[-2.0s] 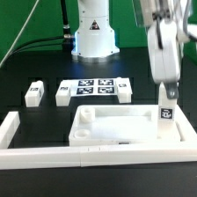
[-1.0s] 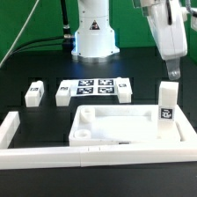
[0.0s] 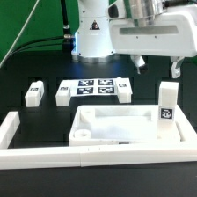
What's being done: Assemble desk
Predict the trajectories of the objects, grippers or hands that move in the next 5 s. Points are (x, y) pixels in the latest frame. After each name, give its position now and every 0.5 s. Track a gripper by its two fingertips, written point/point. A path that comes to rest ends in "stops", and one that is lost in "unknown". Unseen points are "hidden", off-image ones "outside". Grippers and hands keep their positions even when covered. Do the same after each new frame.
white desk leg with tags: (124, 91) (124, 91) (124, 91) (124, 91) (124, 91) hidden hidden hidden hidden (118, 72) (113, 69)
gripper: (149, 73)/(174, 76) (140, 79)/(171, 79) (131, 89)/(160, 87) (120, 87)/(147, 85) (116, 86)/(142, 86) (114, 92)/(139, 92) (114, 95)/(138, 97) (120, 96)/(131, 97) (121, 89)/(132, 90) (112, 77)/(125, 77) (103, 68)/(117, 66)

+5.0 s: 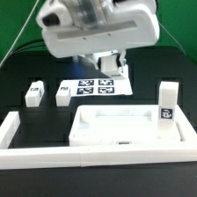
white desk leg with tags: (113, 69) (110, 74) (83, 78) (79, 86) (77, 98) (78, 101) (78, 101) (79, 104) (80, 107) stops
gripper: (103, 68)/(117, 66) (97, 65)/(112, 63) (73, 58)/(89, 57) (71, 64)/(87, 64) (68, 81)/(84, 82) (69, 81)/(85, 82) (69, 81)/(84, 82) (70, 83)/(86, 84) (71, 90)/(86, 91) (63, 90)/(95, 92) (62, 91)/(96, 92)

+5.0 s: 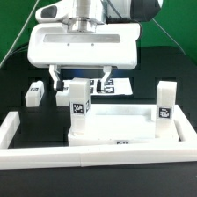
white square desk top: (123, 127) (123, 127) (123, 127) (128, 127) stops
white desk leg with tags: (80, 107) (80, 107) (80, 107) (85, 109) (89, 111) (89, 111) (89, 111) (89, 111) (85, 114) stops
white desk leg with tags: (166, 110) (166, 110) (166, 110) (173, 109) (175, 110) stops
gripper: (62, 91)/(96, 92) (68, 93)/(102, 92) (69, 97)/(92, 96) (75, 96)/(87, 97) (86, 98)/(87, 102) (82, 97)/(90, 103) (80, 97)/(106, 100) (74, 99)/(107, 99) (82, 99)/(95, 100) (93, 98)/(95, 104) (93, 98)/(96, 106)

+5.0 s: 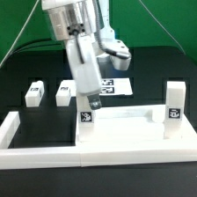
gripper: (93, 98)/(96, 106) (79, 97)/(104, 102) (67, 105)/(104, 102) (75, 104)/(90, 105) (77, 102)/(83, 107) (80, 100)/(82, 107) (74, 100)/(99, 107) (70, 105)/(106, 103) (71, 107)/(101, 103) (77, 105)/(93, 106) (77, 103)/(84, 108)

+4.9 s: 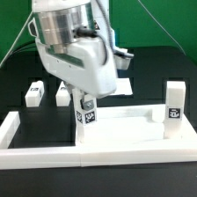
gripper: (77, 103)/(85, 108) (80, 102)/(84, 109) (86, 101)/(79, 109) (90, 98)/(76, 112) (106, 74)/(93, 88) (120, 72)/(112, 87) (129, 71)/(122, 87) (128, 81)/(126, 97) (132, 95)/(133, 111) (129, 100)/(130, 116) (133, 104)/(136, 118)

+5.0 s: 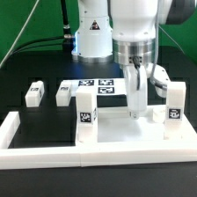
white square desk top: (129, 128) (129, 128) (128, 127) (128, 127) (128, 127) (105, 120) (116, 119) (136, 119) (141, 117) (131, 118) (122, 119)
white desk leg with tags: (87, 115) (86, 114) (86, 113) (86, 113) (87, 114) (86, 113) (119, 111) (165, 108) (171, 103) (166, 98) (162, 94)
white desk leg with tags: (175, 110) (174, 110) (173, 109) (173, 109) (174, 109) (148, 93) (153, 87) (158, 80) (147, 78) hidden hidden
gripper: (133, 104)/(136, 118) (131, 106)/(134, 120) (132, 112)/(133, 114) (132, 112)/(133, 114) (131, 113)/(131, 114) (94, 108)/(95, 109) (92, 109)/(94, 109) (103, 114)/(106, 114) (99, 114)/(102, 114) (88, 127)/(91, 126) (86, 128)/(88, 127)

